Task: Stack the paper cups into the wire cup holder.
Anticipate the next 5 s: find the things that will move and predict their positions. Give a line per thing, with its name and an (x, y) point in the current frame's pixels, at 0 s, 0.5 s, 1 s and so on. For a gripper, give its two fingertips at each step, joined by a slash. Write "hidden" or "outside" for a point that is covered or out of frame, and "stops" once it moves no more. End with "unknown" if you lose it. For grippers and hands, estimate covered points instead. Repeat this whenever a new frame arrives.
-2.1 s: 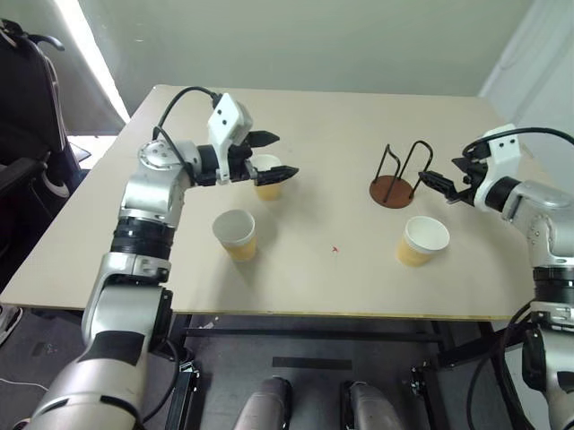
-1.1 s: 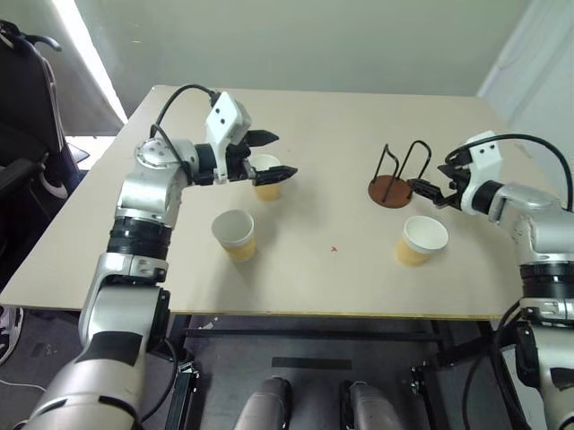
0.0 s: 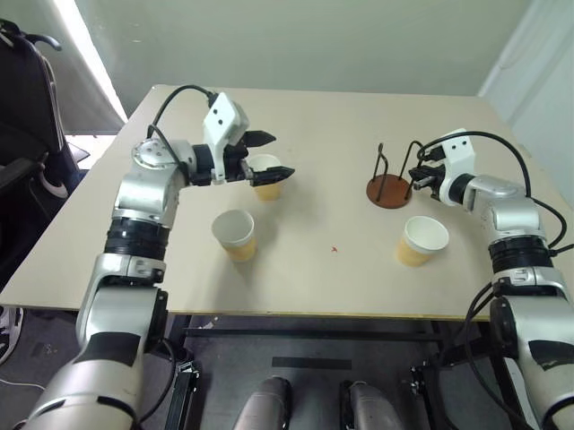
wire cup holder with wooden base: (393, 178) (371, 176) (350, 201) (334, 220) (329, 233) stops
yellow and white paper cup: (422, 241) (422, 241) (422, 241) (422, 241) (422, 241) (422, 241) (422, 241) (422, 241) (422, 241) (421, 243) (414, 180)
left gripper: (295, 170)/(276, 138) (283, 183)/(268, 150) (274, 195)/(266, 159) (267, 199)/(262, 161) (267, 201)/(263, 162) (268, 201)/(264, 161) (273, 204)/(269, 165) (276, 203)/(273, 164) (284, 198)/(282, 159) (273, 227)/(281, 182) (262, 224)/(272, 179)
right gripper: (409, 172)/(413, 167) (388, 168)/(394, 165) (368, 192)/(372, 187) (350, 211)/(353, 206) (345, 224)/(352, 217) (353, 221)/(368, 202) (387, 219)/(400, 195) (408, 257)/(413, 229) (411, 266)/(415, 240) (413, 256)/(417, 247) (407, 197)/(416, 188)

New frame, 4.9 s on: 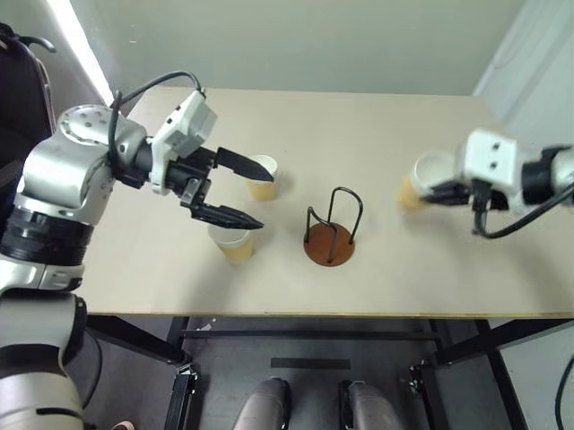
yellow and white paper cup: (427, 182) (363, 175) (345, 185) (341, 199) (334, 215) (330, 225) stops
yellow and white paper cup: (261, 177) (261, 177) (261, 177) (261, 177) (261, 177) (261, 177) (261, 177) (262, 177) (264, 177) (265, 176) (274, 156)
left gripper: (264, 225)/(274, 180) (256, 219)/(265, 175) (251, 202)/(257, 155) (253, 197)/(257, 152) (256, 193)/(256, 149) (259, 185)/(256, 143) (260, 194)/(262, 154) (261, 198)/(263, 159) (263, 202)/(264, 164) (263, 206)/(265, 168) (275, 182)/(276, 154)
right gripper: (419, 198)/(429, 189) (358, 194)/(367, 182) (341, 202)/(348, 191) (335, 198)/(341, 175) (326, 189)/(333, 152) (322, 174)/(331, 129) (333, 155)/(344, 108) (339, 157)/(350, 109) (345, 158)/(357, 110) (354, 164)/(364, 114) (364, 175)/(373, 127)

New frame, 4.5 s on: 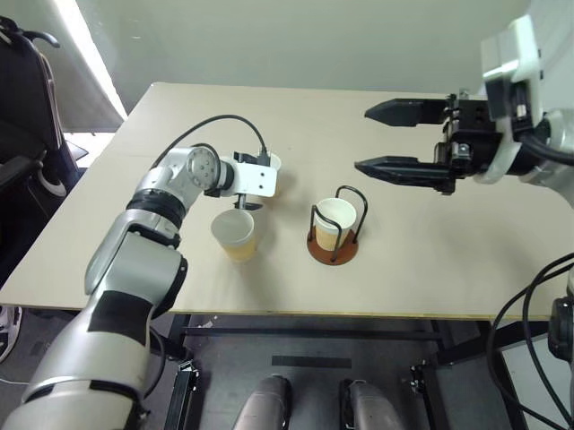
yellow and white paper cup: (265, 176) (274, 156) (283, 135) (299, 120) (304, 133) (320, 154) (329, 168) (334, 182) (334, 189) (332, 200) (332, 213)
left gripper: (263, 206)/(265, 168) (275, 182)/(276, 154) (288, 158)/(286, 141) (305, 142)/(298, 132) (307, 158)/(295, 137) (321, 176)/(311, 155) (330, 189)/(321, 168) (335, 201)/(327, 180) (333, 208)/(327, 188) (332, 212)/(331, 190) (336, 212)/(346, 179)
right gripper: (354, 164)/(364, 114) (364, 175)/(373, 127) (374, 187)/(382, 139) (389, 211)/(394, 164) (401, 229)/(405, 187) (398, 231)/(406, 188) (407, 218)/(417, 171) (411, 213)/(422, 165) (409, 216)/(422, 168) (410, 215)/(423, 168) (413, 211)/(426, 164)

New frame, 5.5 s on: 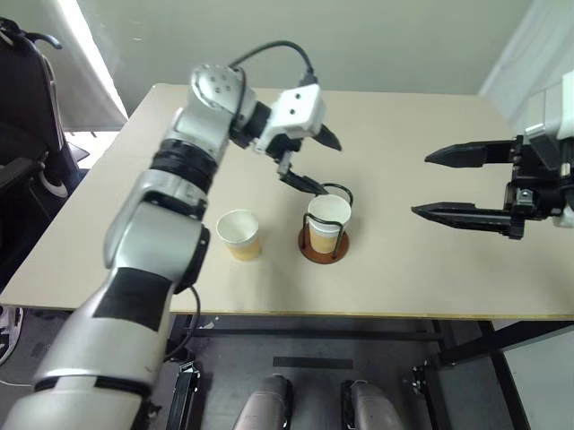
yellow and white paper cup: (239, 235) (239, 235) (239, 235) (239, 235) (239, 235) (239, 232) (274, 200) (309, 167) (328, 162) (330, 172) (334, 181)
left gripper: (328, 193)/(342, 150) (269, 217)/(289, 173) (239, 249)/(264, 212) (229, 259)/(255, 223) (221, 259)/(242, 228) (235, 247)/(238, 238) (270, 216)/(270, 205) (304, 185)/(302, 171) (323, 179)/(320, 164) (325, 188)/(322, 173) (328, 197)/(325, 181)
right gripper: (411, 209)/(424, 159) (400, 218)/(410, 168) (400, 218)/(406, 168) (399, 218)/(404, 170) (400, 221)/(403, 174) (406, 229)/(404, 183) (400, 230)/(401, 186) (395, 232)/(398, 190) (393, 228)/(400, 188) stops

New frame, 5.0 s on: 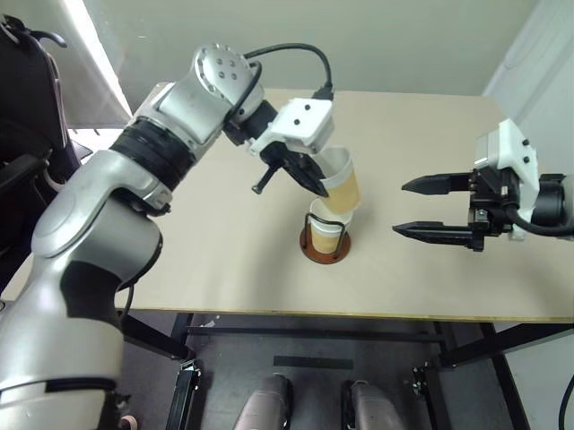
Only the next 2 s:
yellow and white paper cup: (335, 180) (331, 188) (331, 196) (333, 205) (335, 213)
left gripper: (328, 196)/(326, 180) (324, 204)/(321, 188) (324, 207)/(329, 184) (325, 209)/(340, 177) (326, 211)/(351, 170)

